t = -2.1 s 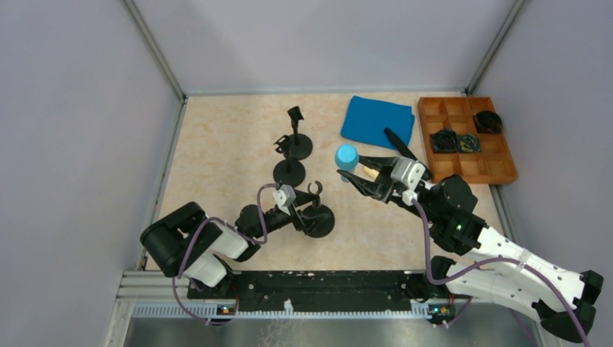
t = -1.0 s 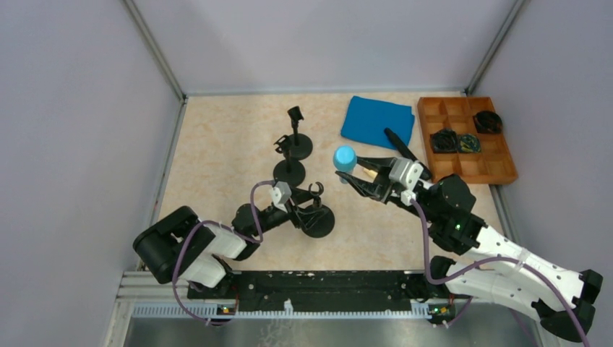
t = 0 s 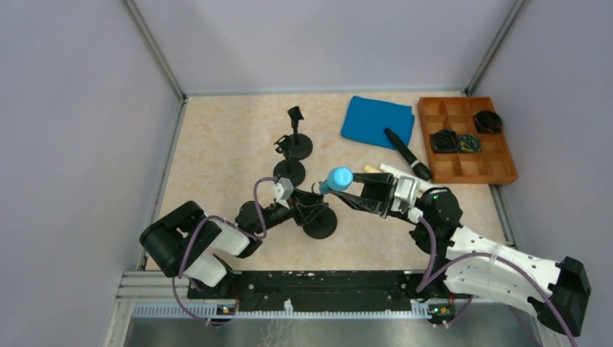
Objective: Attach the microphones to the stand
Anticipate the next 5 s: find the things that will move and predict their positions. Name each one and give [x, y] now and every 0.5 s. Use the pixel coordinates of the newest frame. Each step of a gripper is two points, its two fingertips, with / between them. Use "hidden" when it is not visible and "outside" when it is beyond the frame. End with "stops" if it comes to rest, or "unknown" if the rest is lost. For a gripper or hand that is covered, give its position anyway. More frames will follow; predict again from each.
blue microphone: [336, 181] [329, 185] [329, 191] [329, 192] [331, 192] [330, 190] [328, 187] [324, 172] [318, 163] [325, 166] [327, 166]
robot's right gripper: [330, 185]/[333, 174] [324, 188]/[328, 177] [323, 194]/[326, 184] [324, 193]/[328, 183] [326, 193]/[330, 184] [325, 191]/[329, 181] [322, 189]/[326, 180] [318, 178]/[323, 170] [311, 169]/[316, 162] [319, 172]/[324, 165] [322, 172]/[327, 167]

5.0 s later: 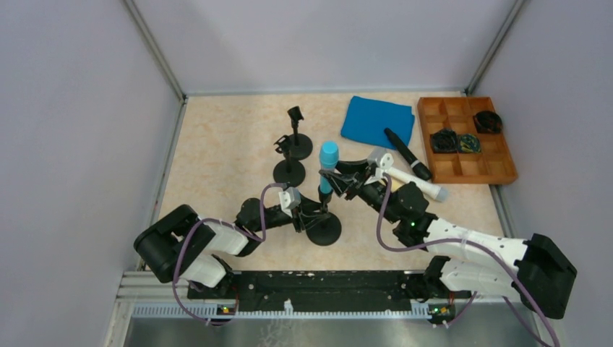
blue microphone: [328, 166] [324, 167] [322, 169] [318, 182] [318, 207] [317, 218] stops
robot's right gripper: [322, 173]/[327, 167] [317, 175]/[323, 169] [318, 177]/[324, 172] [314, 191]/[320, 186] [314, 214]/[320, 205] [317, 220]/[321, 210] [311, 220]/[318, 198] [308, 221]/[310, 209] [309, 216]/[311, 207] stops

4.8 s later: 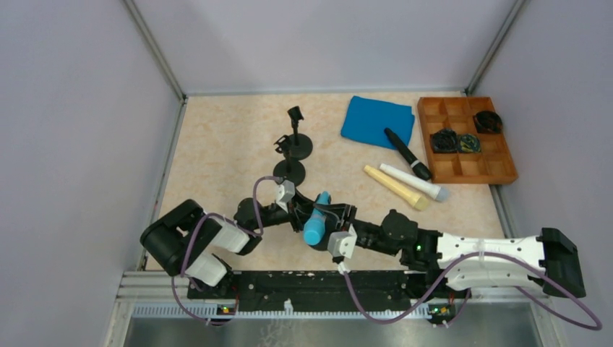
blue microphone: [317, 219] [320, 223] [321, 223] [323, 219] [325, 219] [322, 212] [315, 205] [313, 204] [310, 205] [308, 204] [306, 202]
black microphone stand with ring clip: [323, 224] [324, 226] [324, 226] [325, 227] [326, 228] [326, 226] [322, 226] [317, 224] [311, 219] stops
robot's left gripper: [328, 208]/[329, 215] [327, 208]/[331, 221] [327, 204]/[331, 218] [331, 210]/[331, 211] [331, 208]/[332, 214] [330, 205]/[331, 210] [327, 205]/[328, 211] [319, 204]/[322, 210] [315, 201]/[317, 207] stops
robot's right gripper: [311, 217]/[313, 208] [314, 220]/[316, 211] [315, 221]/[316, 212] [317, 217]/[319, 208] [318, 217]/[319, 207] [316, 209]/[317, 200] [310, 202]/[312, 193] [312, 202]/[313, 192] [307, 202]/[308, 193] stops

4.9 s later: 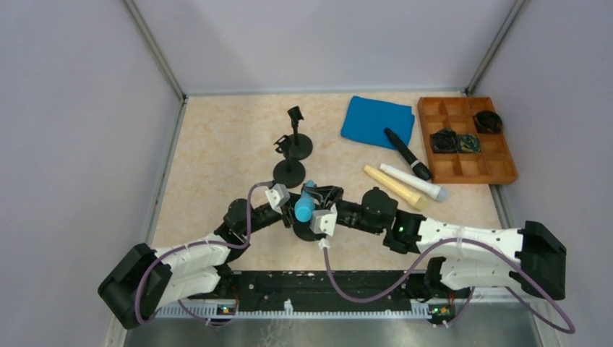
blue microphone: [306, 202] [308, 204] [307, 210] [307, 209] [306, 207] [305, 202] [303, 198] [301, 195] [303, 196] [302, 194] [279, 162]
black microphone stand with ring clip: [309, 217] [310, 217] [312, 219] [312, 221] [312, 221] [310, 219] [309, 217] [308, 216] [308, 216] [308, 213] [282, 184]
robot's left gripper: [313, 199]/[316, 205] [313, 201]/[316, 207] [316, 205]/[318, 211] [316, 205]/[318, 212] [315, 205]/[318, 212] [313, 202]/[316, 208] [311, 200]/[315, 206] [310, 200]/[313, 205] [310, 201]/[313, 207] [308, 198]/[312, 204] [278, 166]/[284, 169]
robot's right gripper: [304, 199]/[305, 190] [307, 200]/[308, 191] [308, 207]/[311, 186] [304, 216]/[306, 195] [304, 211]/[304, 202] [306, 206]/[306, 197] [303, 199]/[303, 190] [302, 196]/[302, 188] [304, 197]/[304, 185] [311, 204]/[315, 171] [335, 206]/[346, 175]

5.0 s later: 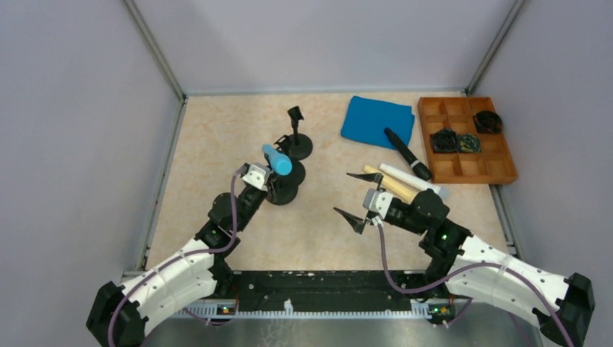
blue microphone: [278, 160] [240, 123] [230, 94] [231, 89] stops
black microphone stand with ring clip: [281, 182] [249, 156] [241, 122] stops
robot's left gripper: [276, 163]/[282, 167] [229, 138]/[235, 138] [227, 99]/[233, 100] [231, 98]/[236, 99] [220, 103]/[243, 105] [237, 137]/[260, 134] [253, 178]/[275, 179] [270, 173]/[292, 181] [282, 159]/[300, 167] [292, 152]/[300, 156] [296, 153]/[302, 157]
robot's right gripper: [335, 206]/[347, 175] [333, 209]/[345, 179] [333, 211]/[345, 183] [333, 212]/[345, 183] [332, 207]/[346, 180] [331, 202]/[348, 177] [337, 169]/[361, 157] [352, 167]/[376, 166] [355, 171]/[378, 169] [378, 177]/[399, 180] [382, 178]/[406, 178]

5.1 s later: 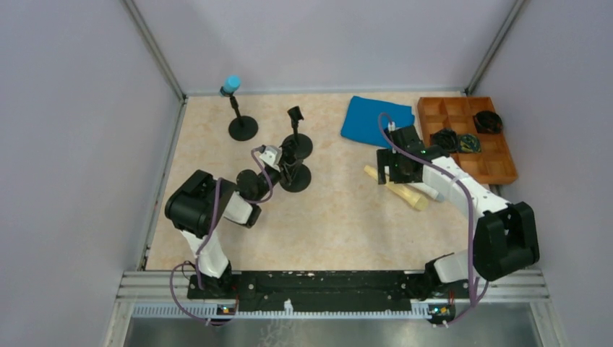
black microphone stand with ring clip: [294, 170] [294, 192] [291, 196] [291, 197] [290, 199] [287, 201] stops
pale yellow microphone: [397, 189] [395, 189] [377, 191] [343, 197] [331, 197] [325, 197] [325, 197] [325, 197] [325, 196] [330, 203] [345, 213]
robot's left gripper: [297, 156]/[302, 159] [297, 177]/[302, 181] [296, 182]/[301, 187] [296, 185]/[301, 189] [295, 187]/[300, 191] [292, 188]/[297, 192] [288, 187]/[293, 191] stops
robot's right gripper: [383, 181]/[407, 181] [388, 191]/[410, 188] [378, 197]/[385, 197] [334, 202]/[340, 205] [330, 195]/[345, 203] [330, 179]/[345, 164] [327, 195]/[313, 170] [335, 218]/[314, 201] [333, 216]/[319, 205] [331, 220]/[325, 214] [338, 223]/[338, 214]

